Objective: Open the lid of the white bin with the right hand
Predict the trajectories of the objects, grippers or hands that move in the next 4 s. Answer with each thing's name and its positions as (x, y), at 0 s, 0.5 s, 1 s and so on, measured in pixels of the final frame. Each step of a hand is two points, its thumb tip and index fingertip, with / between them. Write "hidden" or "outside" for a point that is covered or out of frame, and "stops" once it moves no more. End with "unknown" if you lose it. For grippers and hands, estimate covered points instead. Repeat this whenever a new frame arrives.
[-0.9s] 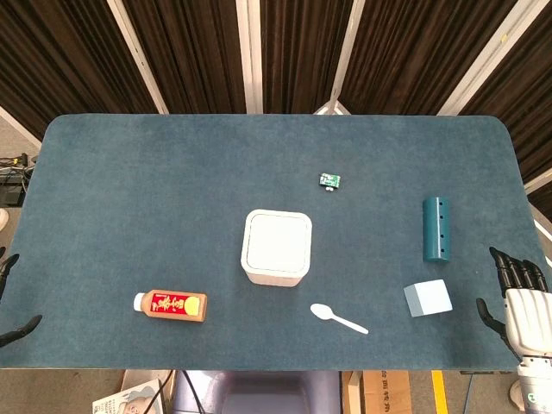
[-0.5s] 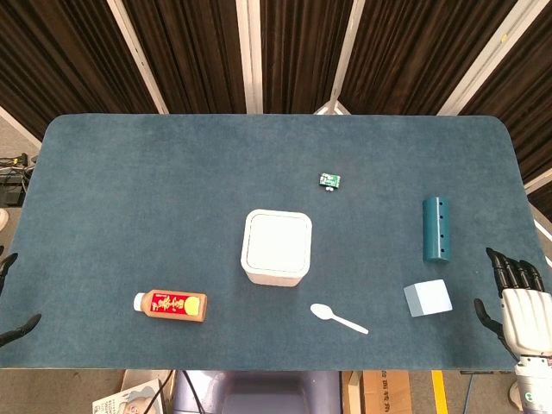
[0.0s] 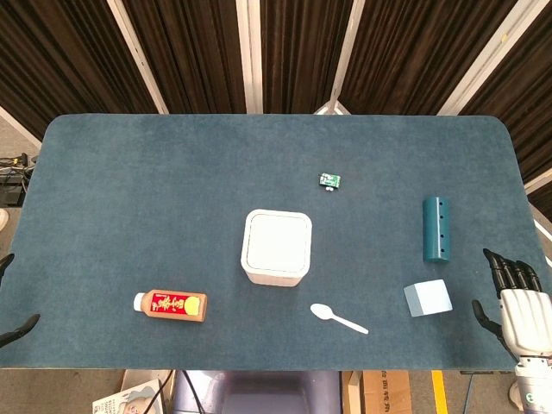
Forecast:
right robot hand: (474, 301)/(485, 249) (448, 291)/(447, 239) (404, 276)/(384, 233) (359, 284)/(330, 249) (339, 287)/(310, 255) (327, 285)/(297, 257) (317, 290)/(287, 261) (319, 285)/(292, 256) (389, 267)/(382, 213)

